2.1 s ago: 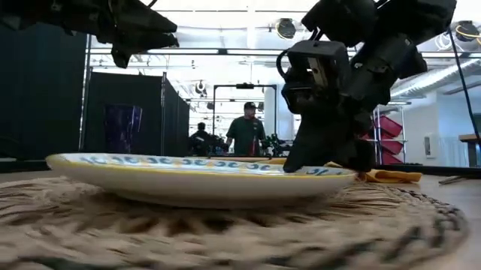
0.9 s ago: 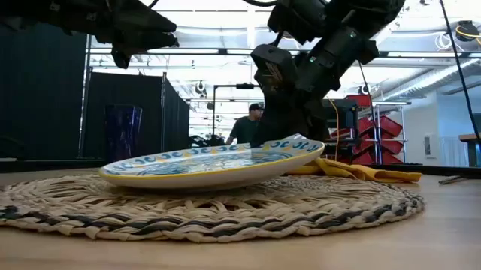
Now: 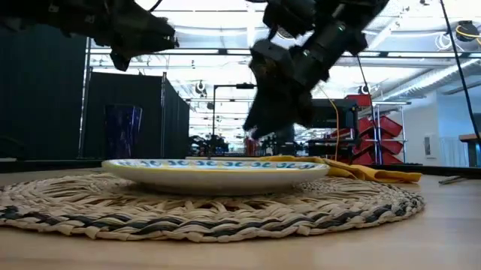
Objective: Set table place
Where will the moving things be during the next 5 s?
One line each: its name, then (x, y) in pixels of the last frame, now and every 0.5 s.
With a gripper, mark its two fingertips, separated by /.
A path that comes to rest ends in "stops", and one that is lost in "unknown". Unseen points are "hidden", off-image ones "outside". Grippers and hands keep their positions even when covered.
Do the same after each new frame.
yellow cloth napkin: (338, 170) (338, 170) (338, 170) (338, 170) (338, 170) (338, 170) (338, 170) (338, 170) (340, 169) (341, 168) (323, 151)
left gripper: (175, 32)/(179, 45) (180, 67)/(177, 77) (200, 74)/(197, 84) (215, 80)/(212, 89) (219, 81)/(217, 90) (219, 79)/(217, 89) (219, 78)/(217, 89) (219, 77)/(217, 88) stops
right gripper: (244, 129)/(253, 139) (301, 107)/(308, 108) (321, 117)/(329, 120) (342, 129)/(353, 131) (367, 144)/(382, 144) (382, 163)/(395, 162) (383, 169)/(399, 168) (382, 171)/(394, 171) (374, 164)/(383, 164) (367, 157)/(371, 157) (310, 102)/(314, 104)

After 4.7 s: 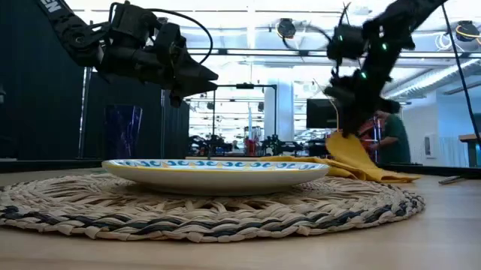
yellow cloth napkin: (340, 162) (311, 144) (284, 137) (268, 134) (260, 132) (259, 130) (257, 128) (255, 127) stops
left gripper: (219, 76)/(217, 88) (219, 72)/(219, 83) (227, 52)/(225, 65) (230, 59)/(228, 70) (230, 67)/(227, 77) (227, 77)/(224, 85) (225, 87)/(220, 94) (221, 96)/(215, 102) (220, 108)/(215, 114) (219, 115)/(217, 117) (215, 107)/(213, 110)
right gripper: (344, 136)/(349, 136) (288, 80)/(290, 83) (274, 65)/(276, 68) (253, 64)/(255, 67) (245, 62)/(248, 65) (247, 61)/(249, 64) (249, 59)/(251, 62) (247, 55)/(249, 58) (247, 52)/(249, 55) stops

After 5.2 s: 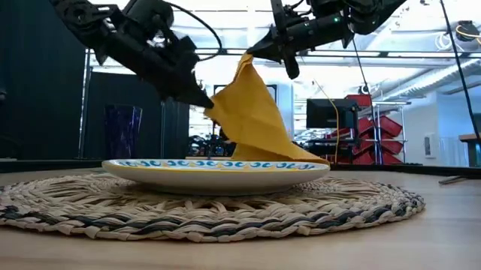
yellow cloth napkin: (254, 125) (234, 103) (208, 91) (195, 88) (190, 93) (208, 89) (203, 74) (198, 76) (199, 89) (211, 98) (218, 109)
left gripper: (213, 104)/(212, 107) (194, 36)/(192, 39) outside outside (195, 0)/(194, 2) (197, 2)/(195, 5) outside outside (207, 16)/(205, 19) (216, 36)/(214, 39) (219, 53)/(217, 56)
right gripper: (247, 51)/(249, 54) (243, 31)/(245, 34) (229, 20)/(232, 23) (222, 18)/(224, 20) (218, 21)/(220, 24) (220, 12)/(222, 15) (215, 10)/(217, 13) (214, 16)/(216, 19) (218, 37)/(221, 40) (225, 56)/(227, 59) (222, 69)/(225, 72)

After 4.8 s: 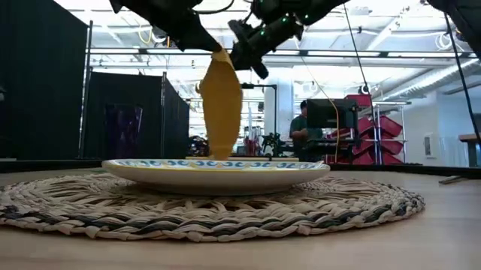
yellow cloth napkin: (222, 106) (213, 113) (206, 119) (210, 119) (213, 120) (207, 116) (198, 112) (189, 107) (183, 111) (178, 155) (176, 158)
left gripper: (222, 48)/(220, 51) (214, 61)/(212, 63) (208, 70)/(205, 72) (209, 68)/(206, 71) (209, 66)/(207, 69) (202, 57)/(200, 60) (192, 45)/(190, 48) (182, 34)/(180, 37) (173, 31)/(168, 37) (165, 40)/(157, 48) (152, 82)/(147, 87)
right gripper: (225, 67)/(227, 70) (219, 73)/(221, 76) (215, 78)/(217, 81) (219, 82)/(221, 85) (223, 85)/(225, 89) (212, 77)/(214, 80) (197, 66)/(199, 69) (182, 55)/(184, 58) (166, 57)/(169, 70) (165, 58)/(170, 77) (215, 43)/(222, 59)

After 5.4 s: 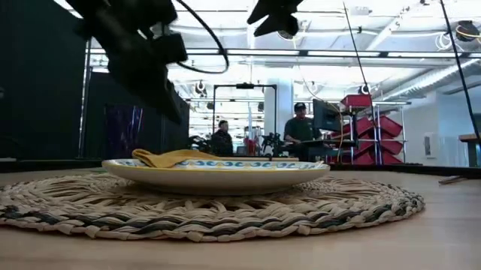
yellow cloth napkin: (176, 158) (176, 158) (176, 158) (176, 158) (176, 158) (176, 158) (176, 158) (176, 157) (176, 156) (177, 155) (151, 155)
left gripper: (182, 119)/(178, 124) (191, 134)/(184, 139) (195, 146)/(185, 149) (192, 152)/(180, 154) (188, 158)/(174, 159) (185, 158)/(174, 158) (185, 158)/(176, 158) (183, 155)/(175, 156) (181, 152)/(174, 152) (178, 148)/(173, 149) (133, 143)/(128, 144)
right gripper: (247, 22)/(254, 35) (255, 30)/(261, 41) (260, 34)/(265, 44) (260, 34)/(265, 45) (260, 35)/(265, 45) (260, 35)/(265, 45) (261, 35)/(266, 46) (261, 35)/(266, 46) (261, 36)/(267, 46) (261, 36)/(267, 46) (264, 38)/(270, 49)

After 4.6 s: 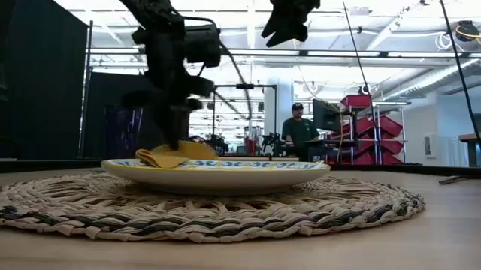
yellow cloth napkin: (177, 154) (145, 155) (113, 156) (59, 154) (26, 159) (35, 169) (41, 177) (41, 177) (41, 177) (39, 176) (38, 175)
left gripper: (177, 148)/(173, 149) (122, 142)/(117, 143) (66, 137)/(61, 137) (0, 113)/(0, 113) outside outside (87, 123)/(60, 121) (59, 148)/(32, 143) (32, 174)/(3, 165) outside outside
right gripper: (262, 36)/(267, 46) (265, 39)/(270, 49) (268, 42)/(274, 52) (269, 43)/(274, 52) (268, 41)/(274, 52) (267, 45)/(272, 56) (266, 51)/(271, 61) (267, 63)/(272, 72) (268, 75)/(273, 83) stops

